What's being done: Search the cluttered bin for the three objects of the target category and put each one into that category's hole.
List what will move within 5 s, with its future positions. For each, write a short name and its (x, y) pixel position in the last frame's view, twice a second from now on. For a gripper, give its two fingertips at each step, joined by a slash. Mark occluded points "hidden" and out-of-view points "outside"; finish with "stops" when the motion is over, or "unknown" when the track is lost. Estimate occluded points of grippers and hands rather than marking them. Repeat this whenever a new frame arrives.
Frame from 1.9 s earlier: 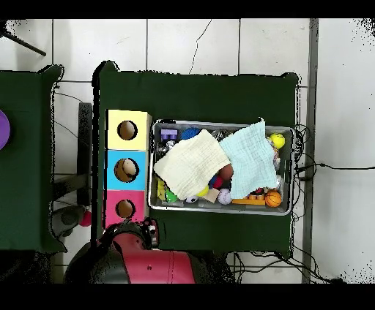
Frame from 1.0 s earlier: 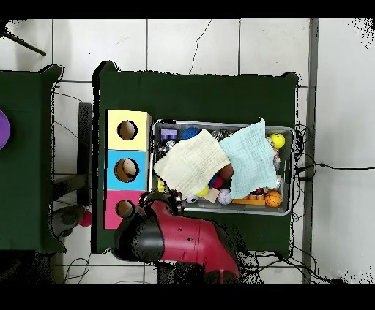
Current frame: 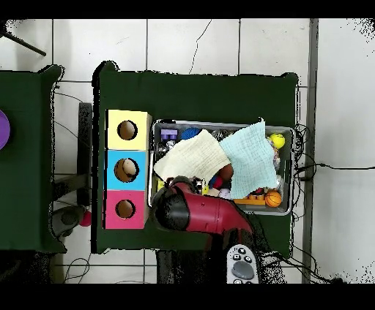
cream cloth: (192, 164) (192, 164) (193, 164) (194, 162) (196, 160) (197, 159) (197, 161) (203, 167) (225, 174) (234, 172) (224, 174)
small green toy: hidden (171, 195) (172, 194) (174, 192) (177, 189) (179, 187) (179, 187) (186, 188) stops
gripper: (185, 177)/(197, 176) (197, 179)/(208, 178) (198, 179)/(209, 178) (198, 178)/(209, 177) (197, 174)/(207, 174) (200, 172)/(201, 172) (201, 173)/(201, 173) (224, 180)/(224, 180) (248, 179)/(248, 179) (246, 181)/(246, 181) (233, 180)/(233, 180)

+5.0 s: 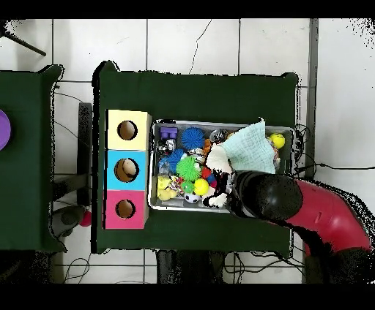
cream cloth: (224, 174) (221, 172) (219, 172) (197, 176) (179, 177) (171, 175) (180, 177) (202, 179) (206, 177) (204, 172) (204, 171)
gripper: (233, 180)/(233, 180) (232, 175)/(232, 175) (225, 171)/(225, 171) (197, 177)/(197, 177) (178, 178)/(178, 178) (173, 179)/(173, 179) (194, 185)/(194, 185) (222, 189)/(222, 189) (226, 186)/(226, 186) (196, 174)/(203, 172) (193, 174)/(203, 171)

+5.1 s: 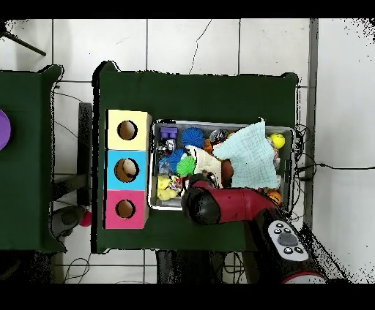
gripper: (193, 174)/(204, 171) (200, 172)/(211, 171) (194, 172)/(206, 171) (182, 177)/(195, 176) (179, 162)/(191, 161) (177, 159)/(188, 158) (177, 164)/(188, 164) (180, 164)/(191, 165) (176, 164)/(187, 165) (164, 161)/(175, 162) (154, 162)/(165, 163)

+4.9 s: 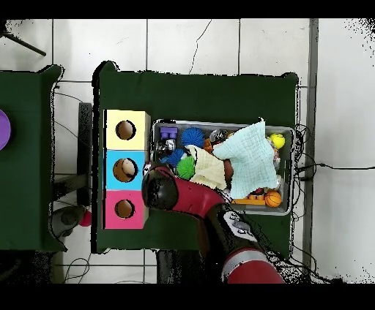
gripper: (154, 162)/(165, 163) (155, 163)/(166, 164) (156, 163)/(167, 164) (156, 163)/(167, 163) (158, 162)/(169, 162) (171, 164)/(182, 163) (175, 166)/(186, 166) (176, 165)/(187, 165) (175, 167)/(186, 167) (177, 170)/(188, 170) (178, 169)/(190, 169)

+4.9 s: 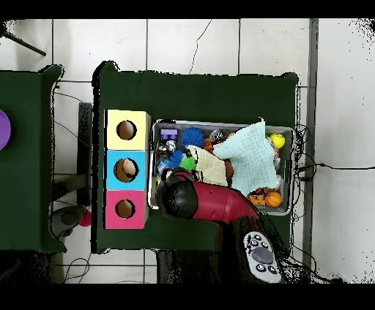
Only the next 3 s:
gripper: (179, 169)/(190, 169) (177, 168)/(189, 168) (168, 163)/(180, 164) (159, 165)/(170, 166) (154, 167)/(165, 168) (154, 170)/(165, 171) (155, 170)/(166, 171)

